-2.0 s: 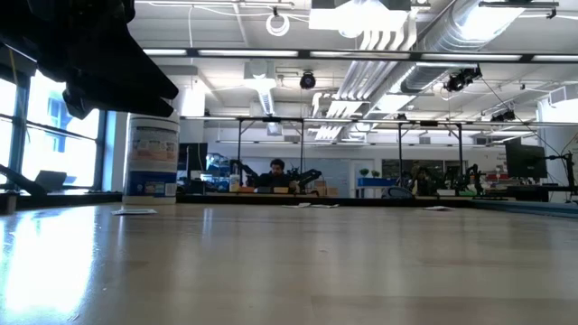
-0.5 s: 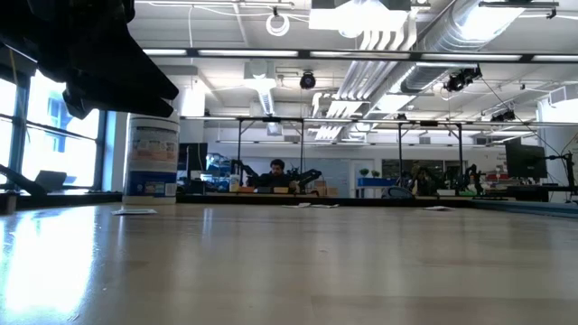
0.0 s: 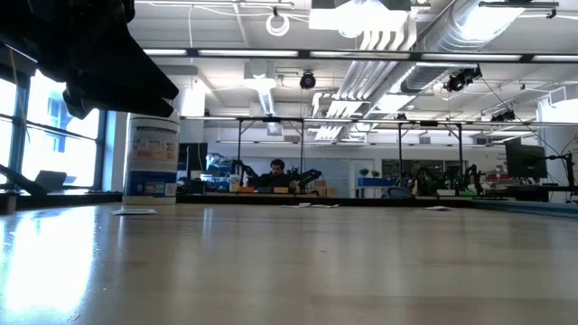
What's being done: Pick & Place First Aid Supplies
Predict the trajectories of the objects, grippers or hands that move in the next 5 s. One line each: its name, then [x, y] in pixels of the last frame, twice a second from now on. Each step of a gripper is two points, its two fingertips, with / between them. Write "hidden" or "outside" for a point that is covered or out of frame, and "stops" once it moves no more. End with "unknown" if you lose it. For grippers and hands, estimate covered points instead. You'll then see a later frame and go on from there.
white first aid packet: [438, 209] [438, 209] [438, 209] [438, 208] [438, 208] [441, 212] [448, 219] [451, 221] [448, 220] [452, 218] [455, 217]
robot's left gripper: [172, 109]/[177, 92] [172, 109]/[177, 92] [170, 112]/[173, 95] [165, 119]/[168, 104] stops
robot's right gripper: outside [490, 145]/[494, 144] [416, 181]/[431, 183] [417, 199]/[433, 200] [414, 211]/[430, 212] [425, 217]/[440, 218] [464, 223]/[467, 223] [438, 208]/[436, 207] [428, 230]/[424, 224] [434, 234]/[431, 229] [432, 231]/[432, 231]

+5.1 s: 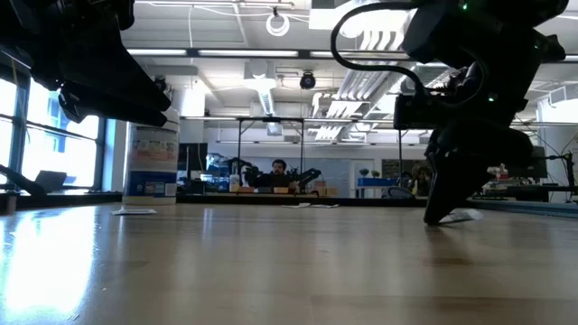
white first aid packet: [456, 217] [441, 220] [435, 220] [435, 219] [435, 217] [437, 217] [516, 143] hidden hidden hidden hidden
robot's right gripper: [428, 230]/[428, 229] [417, 167]/[417, 167] [446, 193]/[445, 194] [409, 208]/[409, 205] [414, 237]/[416, 235] [414, 232]/[414, 232] [441, 157]/[441, 157] outside outside outside [455, 84]/[456, 88]

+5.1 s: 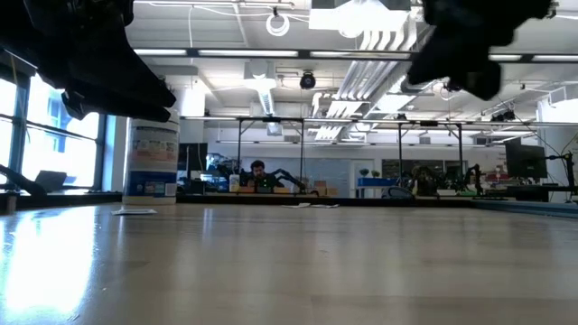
robot's left gripper: [170, 114]/[174, 100] [157, 137]/[167, 126] [150, 196]/[168, 194] [147, 204]/[166, 204] [141, 218]/[161, 219] [148, 220]/[160, 220] [168, 211]/[180, 211] [142, 197]/[152, 200] [129, 206]/[138, 210] [132, 216]/[138, 221] [138, 209]/[144, 213]
robot's right gripper: [410, 79]/[411, 82] [363, 119]/[364, 122] [324, 119]/[325, 123] [348, 109]/[348, 113] [363, 110]/[363, 114] [361, 112]/[361, 116] [360, 112]/[359, 116] [362, 116]/[362, 120] stops

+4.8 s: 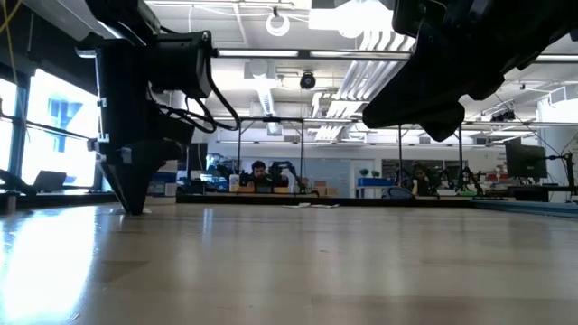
white first aid packet: [129, 212] [126, 212] [127, 212] [128, 211] [155, 199] [241, 146] [307, 119] [332, 122] [354, 116] hidden hidden
robot's left gripper: [132, 217]/[138, 221] [146, 204]/[152, 208] [132, 219]/[138, 223] [134, 222]/[135, 223] [148, 210]/[148, 210] [265, 112]/[265, 112] [319, 98]/[319, 98] [340, 84]/[340, 84] [333, 68]/[333, 68] [270, 151]/[270, 151] [277, 149]/[277, 149]
robot's right gripper: [364, 118]/[363, 121] [365, 121]/[365, 124] [366, 122]/[365, 125] [366, 122]/[365, 125] [368, 122]/[368, 125] [361, 59]/[352, 74] [339, 108]/[327, 119] [327, 104]/[324, 108] [336, 114]/[336, 115] [543, 51]/[543, 52] outside

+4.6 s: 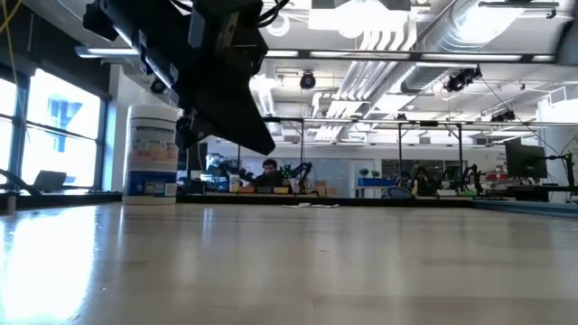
small white sachet: [325, 206] [325, 206] [325, 206] [325, 206] [325, 206] [325, 206] [325, 206] [335, 207] [377, 213] [383, 218] [383, 218]
robot's right gripper: outside outside outside outside [410, 116]/[417, 119] [319, 165]/[326, 166] [315, 196]/[322, 196] [340, 213]/[347, 212] [380, 228]/[387, 224] [387, 189]/[397, 186] [472, 191]/[483, 186]

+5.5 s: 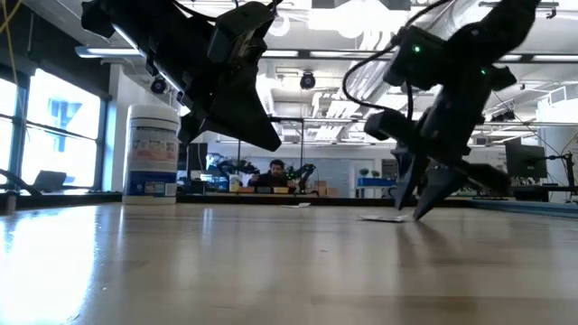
small white sachet: [383, 218] [381, 218] [369, 218] [362, 217] [375, 217] [395, 218] [392, 218] [398, 214] [471, 165] [560, 102] hidden
robot's right gripper: [397, 210]/[412, 217] [395, 215]/[410, 224] [383, 220]/[396, 228] [386, 231]/[387, 231] [395, 217]/[395, 217] [403, 213]/[410, 216] [390, 224]/[399, 227] [400, 226]/[400, 226] [417, 150]/[417, 150] outside outside

